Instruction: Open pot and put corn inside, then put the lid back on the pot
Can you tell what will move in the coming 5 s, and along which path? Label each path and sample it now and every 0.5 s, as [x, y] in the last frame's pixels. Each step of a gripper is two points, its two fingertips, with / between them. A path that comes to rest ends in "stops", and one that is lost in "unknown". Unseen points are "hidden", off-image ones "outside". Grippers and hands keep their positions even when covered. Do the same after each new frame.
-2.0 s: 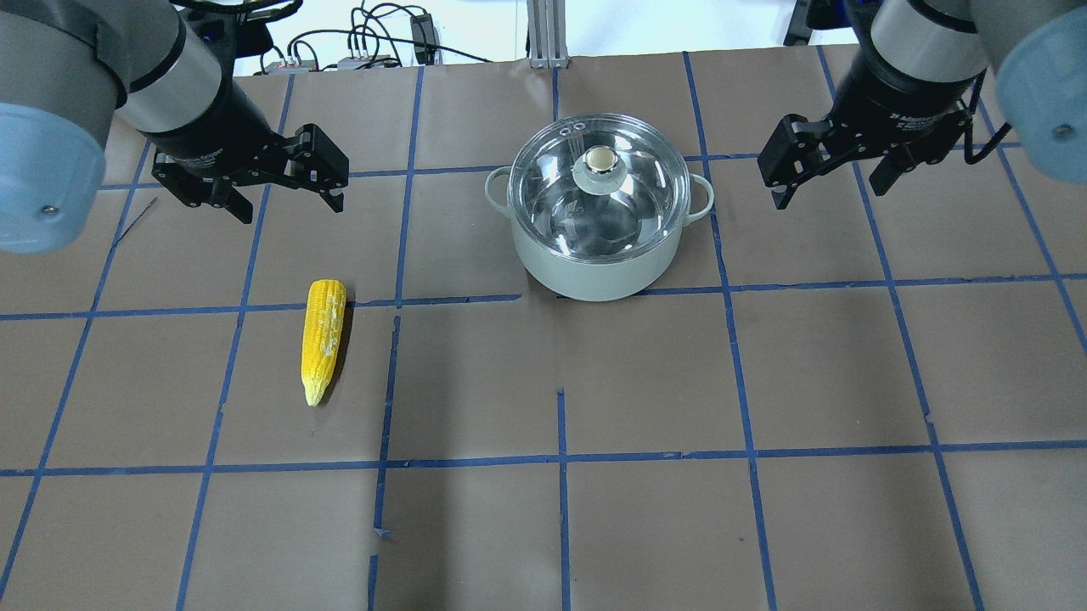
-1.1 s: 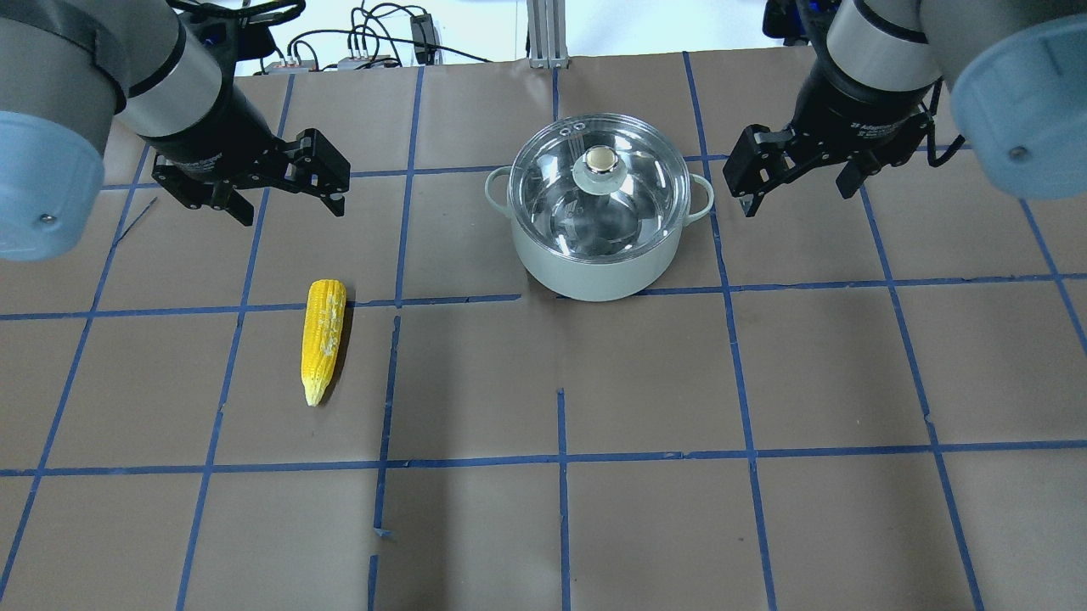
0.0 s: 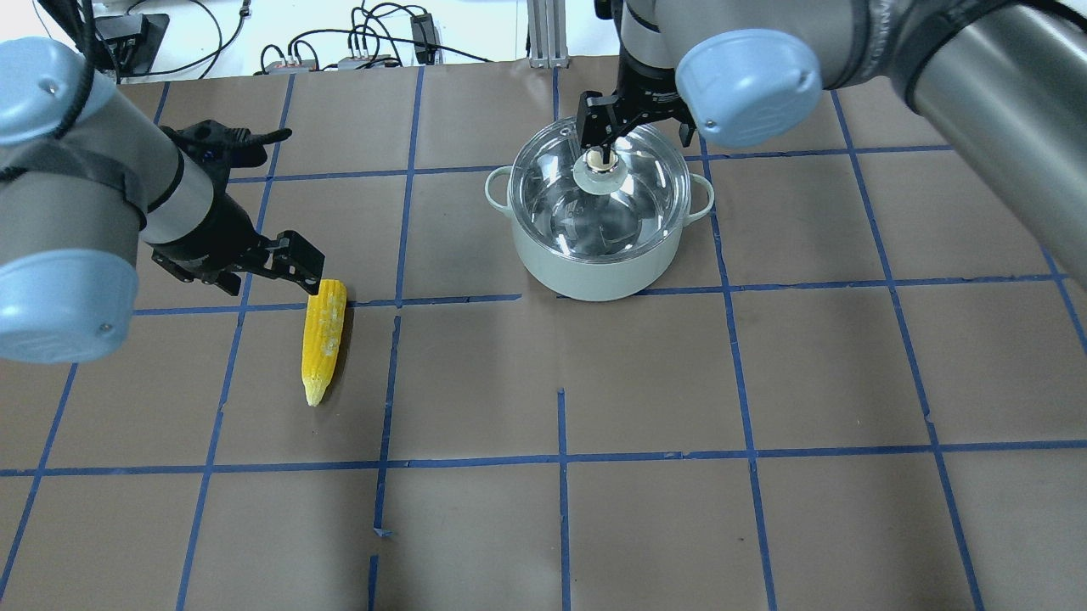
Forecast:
yellow corn cob: [323, 339] [323, 339] [323, 339] [323, 339] [323, 339] [323, 339] [323, 339] [323, 339] [329, 338] [315, 325] [263, 291]
robot's left gripper: [240, 287]/[313, 286] [260, 296]/[326, 297] [277, 295]/[338, 296] [282, 294]/[342, 296] [283, 298]/[342, 300] [289, 308]/[346, 309] [294, 317]/[351, 319] [297, 319]/[353, 320] [313, 322]/[346, 322] [309, 306]/[323, 306] [257, 266]/[271, 265]
robot's right gripper: [608, 158]/[680, 144] [578, 160]/[642, 144] [578, 161]/[634, 147] [576, 159]/[628, 146] [583, 157]/[626, 147] [581, 163]/[627, 152] [577, 170]/[631, 157] [583, 177]/[633, 165] [585, 167]/[631, 156] [584, 171]/[625, 161] [588, 173]/[623, 164]

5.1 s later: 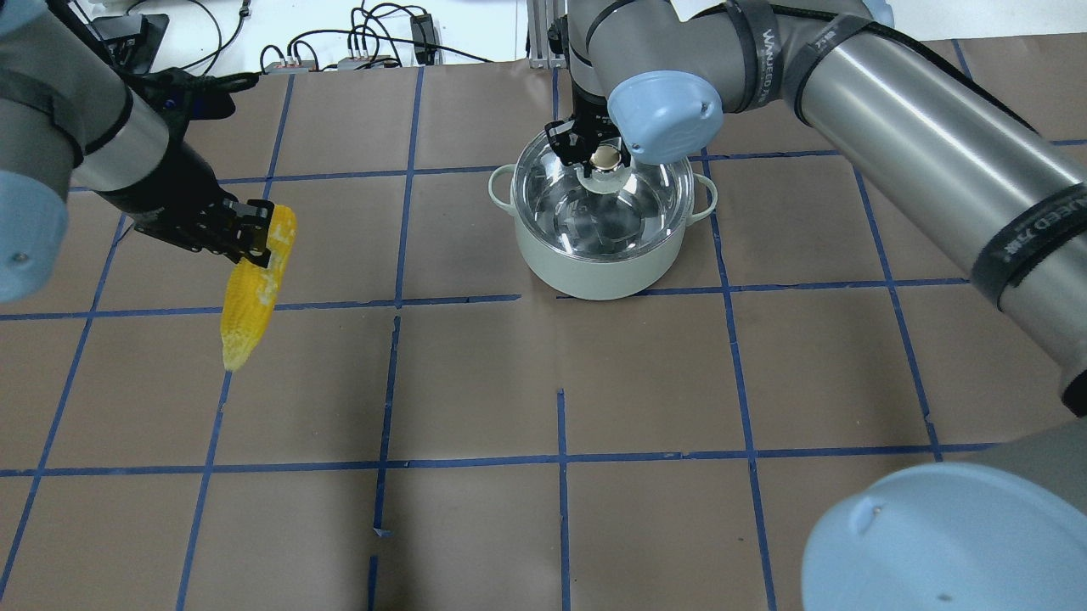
yellow corn cob: [256, 287] [241, 273] [247, 275] [290, 277] [371, 256] [467, 211] [546, 182] [573, 176] [580, 176] [586, 206] [581, 207]
glass pot lid: [603, 185] [622, 165] [700, 117] [786, 98] [819, 130] [814, 177] [824, 207] [826, 196] [839, 171] [833, 187] [802, 189]
robot's left gripper: [251, 261]/[265, 261] [233, 247]/[247, 247] [237, 248]/[252, 248] [275, 246]/[289, 244] [348, 239]/[364, 238] [459, 173]/[474, 171] [531, 151]/[544, 149] [560, 147]/[572, 144] [552, 150]/[587, 141] [524, 142]/[592, 126] [459, 110]/[529, 108]
robot's right gripper: [588, 172]/[623, 163] [598, 157]/[635, 147] [677, 85]/[719, 78] [788, 59]/[835, 55] [804, 98]/[852, 95] [804, 148]/[852, 145] [812, 177]/[861, 174] [813, 166]/[863, 163] [827, 147]/[877, 141] [823, 166]/[873, 160] [792, 167]/[840, 163]

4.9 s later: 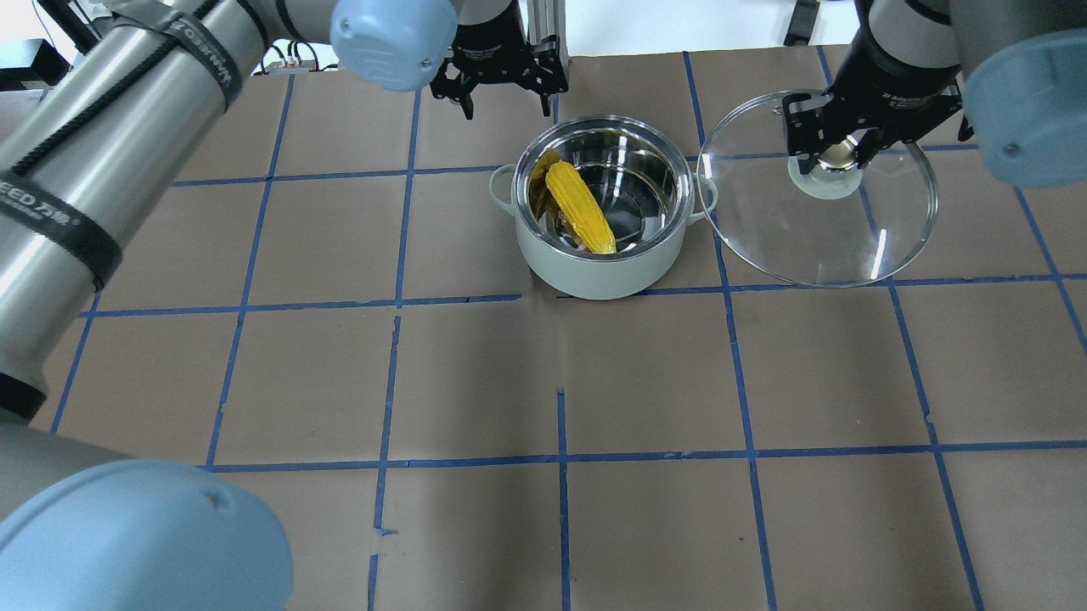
glass pot lid: [819, 188] [720, 192] [646, 203] [622, 194] [611, 187] [602, 190] stops
robot's left gripper: [472, 114]/[542, 110] [350, 95]/[428, 98] [269, 151]/[355, 156] [252, 176]/[338, 178] [247, 182]/[333, 181] stops
robot's right gripper: [803, 167]/[851, 163] [697, 177]/[740, 172] [634, 188]/[673, 183] [613, 181]/[651, 177] [598, 171]/[635, 167] [584, 176]/[620, 172] [584, 171]/[621, 167] [583, 166]/[620, 162] [585, 168]/[621, 164] [575, 164]/[629, 158] [581, 138]/[650, 131]

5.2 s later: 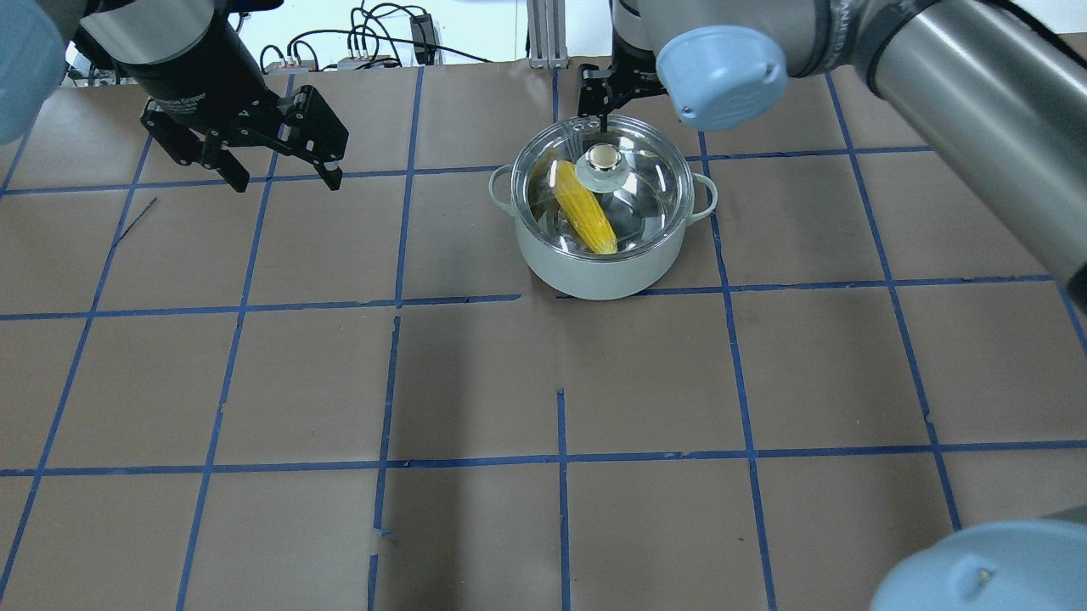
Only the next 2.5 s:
robot's left gripper: [249, 185]/[335, 183] [249, 185]/[335, 183] [245, 186]/[332, 182] [250, 195]/[335, 191] [229, 187]/[318, 184] [225, 187]/[313, 183]
robot's right gripper: [607, 128]/[678, 119] [693, 125]/[772, 117] [750, 157]/[838, 152] [783, 189]/[877, 189] [787, 206]/[882, 205] [794, 204]/[889, 202]

